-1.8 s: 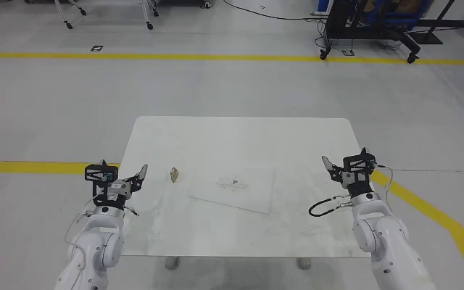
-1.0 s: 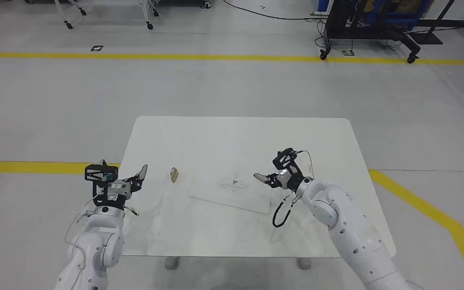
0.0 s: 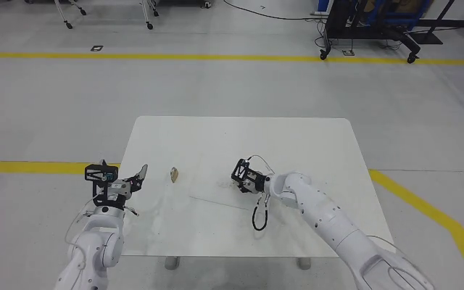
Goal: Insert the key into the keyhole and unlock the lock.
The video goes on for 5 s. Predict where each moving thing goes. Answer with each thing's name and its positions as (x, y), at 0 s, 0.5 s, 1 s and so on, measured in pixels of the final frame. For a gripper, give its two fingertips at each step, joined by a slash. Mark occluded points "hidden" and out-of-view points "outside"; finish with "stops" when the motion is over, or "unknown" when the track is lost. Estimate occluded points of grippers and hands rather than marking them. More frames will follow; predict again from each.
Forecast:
small silver key: (235, 182) (242, 170) (248, 162) (246, 164) (238, 167) (231, 170) (227, 172) (225, 173) (224, 174) (223, 174) (220, 170)
robot's left gripper: (104, 162)/(151, 167) (104, 162)/(151, 167) (104, 162)/(151, 167) (130, 158)/(167, 163) (182, 154)/(194, 155) (217, 173)/(215, 177) (222, 173)/(222, 174) (224, 173)/(224, 173) (224, 174)/(224, 174) (225, 175)/(225, 175) (218, 169)/(218, 170)
robot's right gripper: (231, 179)/(233, 176) (232, 170)/(232, 170) (248, 156)/(248, 156) (249, 157)/(249, 157) (247, 156)/(247, 155) (234, 162)/(234, 162) (227, 166)/(227, 166) (223, 170)/(223, 170) (226, 169)/(226, 169) (225, 169)/(225, 168) (230, 175)/(230, 167)

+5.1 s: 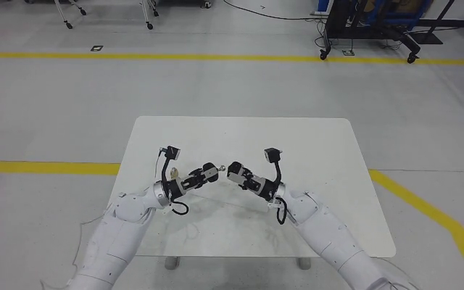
small silver key: (220, 169) (229, 185) (235, 195) (234, 196) (238, 193) (260, 181) (286, 170) stops
robot's left gripper: (219, 170)/(219, 170) (230, 189)/(230, 189) (233, 195)/(233, 195) (233, 197)/(233, 197) (233, 199)/(234, 199) (219, 179)/(219, 191) (200, 161)/(217, 185) (153, 176)/(183, 192) (163, 171)/(185, 183) (172, 171)/(182, 176) (176, 170)/(177, 170)
robot's right gripper: (230, 175)/(230, 167) (250, 192)/(251, 176) (238, 195)/(238, 188) (236, 198)/(236, 194) (237, 196)/(237, 196) (263, 174)/(263, 174) (290, 172)/(290, 172) stops

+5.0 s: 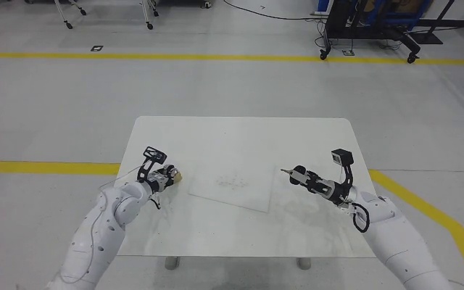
small silver key: (286, 170) (285, 170) (279, 165) (275, 157) (261, 147) (253, 141) (253, 141) (252, 144) (242, 155) (237, 159) (235, 160)
brass padlock: (176, 175) (186, 170) (206, 166) (208, 162) (217, 155) (222, 152) (222, 152) (223, 152) (223, 150) (223, 154) (223, 156)
robot's left gripper: (176, 170)/(177, 170) (182, 166)/(182, 166) (213, 159)/(213, 159) (208, 157)/(208, 157) (224, 150)/(224, 150) (224, 149)/(224, 149) (224, 149)/(224, 149) (224, 149)/(224, 149) (224, 147)/(224, 146) (226, 151)/(226, 151) (225, 151)/(225, 151)
robot's right gripper: (290, 172)/(290, 172) (290, 172)/(290, 172) (280, 164)/(280, 164) (278, 159)/(278, 159) (257, 143)/(257, 143) (256, 143)/(256, 143) (256, 143)/(256, 143) (256, 143)/(256, 143) (246, 156)/(246, 156) (238, 160)/(238, 160) (238, 159)/(238, 159)

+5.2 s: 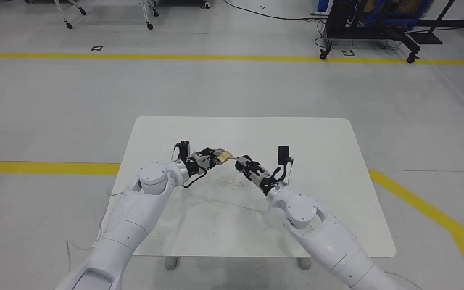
small silver key: (235, 159) (238, 149) (235, 149) (233, 151) (232, 153) (230, 154) stops
robot's left gripper: (225, 151)/(225, 151) (229, 155)/(229, 155) (224, 152)/(224, 151) (224, 149)/(224, 149) (222, 145)/(222, 145) (221, 146)/(221, 145) (219, 144)/(219, 144) (221, 146)/(221, 145) (223, 147)/(223, 147) (220, 144)/(220, 144) (218, 141)/(218, 141)
robot's right gripper: (239, 157)/(239, 157) (242, 149)/(242, 149) (239, 148)/(239, 149) (236, 155)/(236, 156) (234, 158)/(235, 158) (236, 154)/(236, 154) (236, 154)/(236, 154) (232, 155)/(232, 156) (230, 156)/(230, 156) (227, 150)/(234, 163) (238, 144)/(237, 165)

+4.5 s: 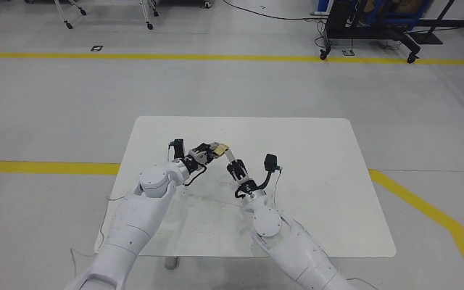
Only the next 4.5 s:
small silver key: (228, 152) (228, 153) (228, 154) (227, 155) (226, 157) (227, 158) (225, 161) (225, 171) (237, 188) (236, 188)
brass padlock: (220, 149) (220, 149) (220, 150) (220, 151) (221, 153) (221, 152) (219, 153) (223, 162) (233, 179) (233, 180)
robot's left gripper: (220, 144)/(220, 144) (218, 141)/(218, 141) (222, 144)/(222, 144) (222, 146)/(222, 145) (224, 147)/(224, 147) (223, 145)/(223, 145) (219, 142)/(219, 142) (227, 155)/(227, 155) (232, 175)/(238, 169) (217, 155)/(230, 140)
robot's right gripper: (227, 150)/(234, 163) (238, 144)/(237, 165) (233, 147)/(234, 159) (231, 155)/(231, 155) (229, 157)/(229, 157) (227, 160)/(227, 161) (229, 159)/(227, 162) (282, 138)/(257, 159) (284, 137)/(258, 159) (291, 136)/(265, 154)

